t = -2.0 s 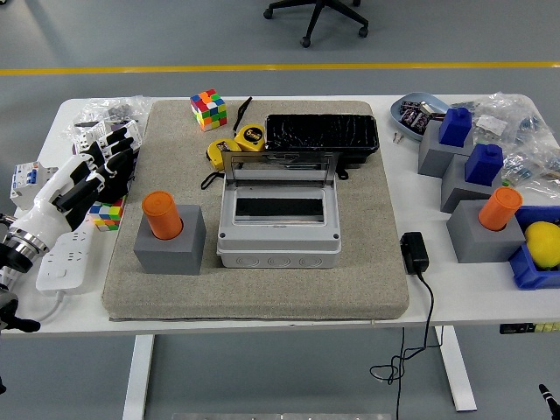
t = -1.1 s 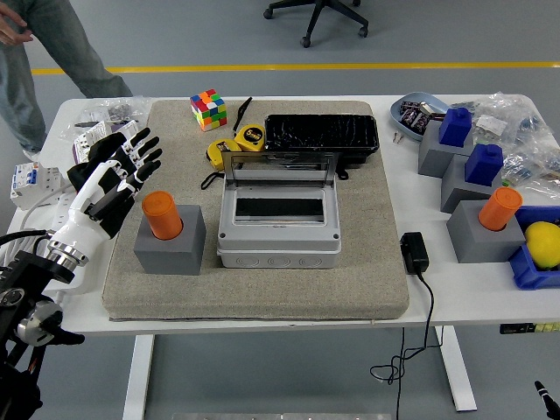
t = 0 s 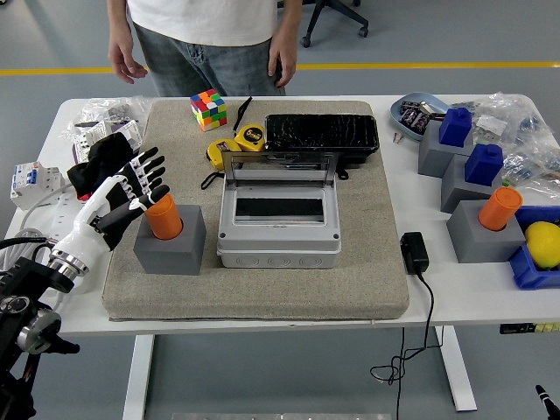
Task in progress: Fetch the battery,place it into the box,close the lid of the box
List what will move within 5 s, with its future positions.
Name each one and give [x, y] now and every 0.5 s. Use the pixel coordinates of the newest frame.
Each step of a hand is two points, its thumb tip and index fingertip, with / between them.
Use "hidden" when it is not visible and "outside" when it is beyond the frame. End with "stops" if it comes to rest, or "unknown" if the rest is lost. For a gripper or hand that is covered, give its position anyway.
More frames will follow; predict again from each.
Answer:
left robot hand: [168, 188]/[157, 150] [179, 203]/[162, 156] [187, 212]/[166, 161] [188, 212]/[169, 163] [192, 210]/[174, 163] [198, 211]/[181, 166] [200, 212]/[183, 175] [199, 212]/[182, 191] [199, 212]/[178, 210] [200, 206]/[162, 206] [192, 195]/[149, 199]
human hand on the left: [140, 73]/[145, 73] [201, 50]/[201, 54] [212, 59]/[211, 65] stops
human hand on the right: [271, 74]/[278, 86] [345, 83]/[348, 92] [356, 88]/[361, 94] [362, 91]/[367, 95] [360, 92]/[365, 95] stops

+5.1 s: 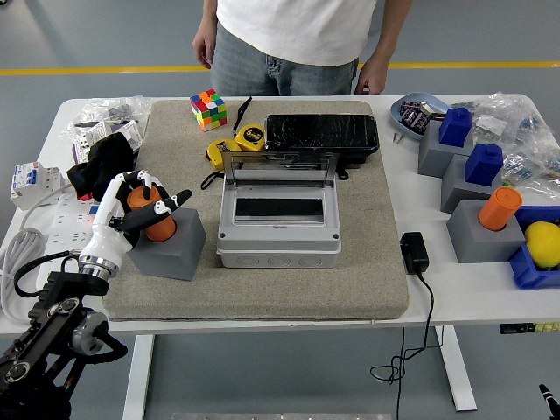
orange cylindrical battery: [151, 213] [146, 186] [168, 138] [237, 165] [232, 167] [207, 164] [165, 166] [151, 184] [192, 202] [239, 194] [262, 197]
left robot hand: [191, 192]/[147, 198] [189, 166]/[143, 171] [227, 132]/[177, 134] [306, 188]/[257, 170] [300, 192]/[251, 172] [275, 190]/[228, 169] [235, 181]/[189, 166] [220, 185]/[175, 176] [258, 197]/[214, 190] [306, 187]/[261, 182] [326, 188]/[284, 184]
right robot hand: [543, 386]/[558, 389] [543, 385]/[558, 388] [545, 381]/[558, 385] [548, 377]/[558, 381] [550, 378]/[558, 383] [556, 380]/[558, 385] outside outside outside outside outside
human hand on the left: [210, 62]/[210, 68] [211, 62]/[211, 68] [211, 62]/[211, 68] [211, 62]/[211, 68] [210, 56]/[211, 64] [211, 50]/[212, 58] stops
human hand on the right: [357, 93]/[363, 95] [358, 93]/[364, 95] [358, 93]/[364, 95] [358, 93]/[364, 95] [304, 129]/[315, 135] [270, 156]/[273, 169] [270, 157]/[266, 174] stops

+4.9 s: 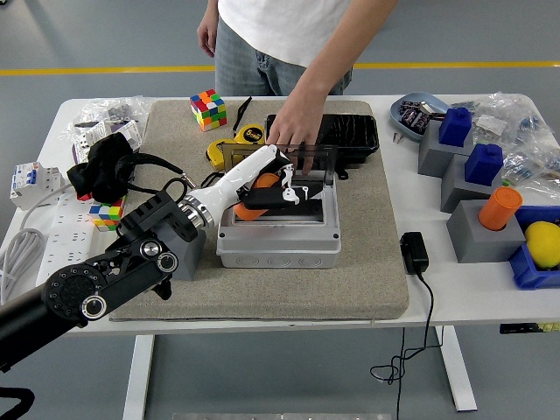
orange cylindrical battery: [258, 197] [277, 199] [275, 202] [277, 206] [280, 210] [288, 209] [293, 210] stops
left robot hand: [322, 186]/[280, 183] [344, 193]/[299, 187] [339, 198]/[297, 191] [340, 209]/[305, 198] [340, 220]/[324, 206] [344, 213]/[330, 194] [347, 186]/[343, 169] [321, 99]/[345, 108] [233, 10]/[283, 13] [261, 66]/[254, 53] [262, 136]/[238, 114]

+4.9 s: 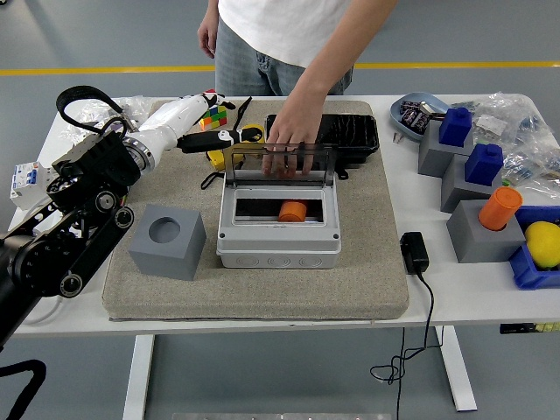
transparent box lid: [280, 164] [280, 165] [280, 172] [281, 184] [280, 197] [279, 203] stops
left robot hand: [261, 134]/[235, 107] [269, 146]/[251, 140] [284, 163]/[266, 156] [295, 185]/[277, 179] [299, 206]/[284, 196] [284, 157]/[276, 148] [195, 58]/[215, 55] [51, 41]/[41, 13] outside outside [0, 98]/[5, 73]
human hand on the left: [213, 50]/[213, 58] [213, 50]/[213, 58] [213, 50]/[213, 58] [207, 46]/[208, 53] [170, 32]/[170, 39] outside outside outside outside outside outside
human hand on the right: [270, 157]/[266, 174] [270, 157]/[266, 174] [270, 157]/[267, 174] [270, 157]/[267, 174] [269, 154]/[266, 172] [109, 98]/[114, 112] outside outside outside outside outside

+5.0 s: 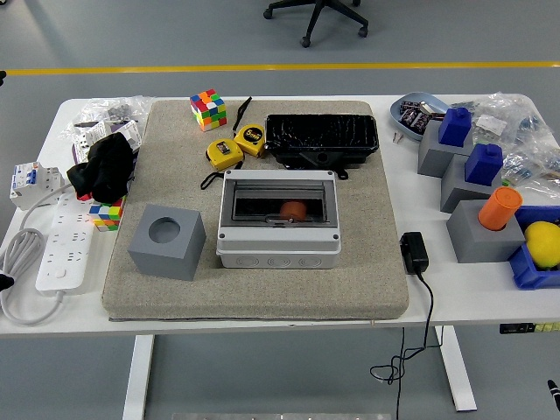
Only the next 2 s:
left robot hand: [0, 98]/[5, 73] [7, 85]/[10, 73] [1, 105]/[5, 73] [18, 100]/[11, 83] [20, 106]/[23, 108]

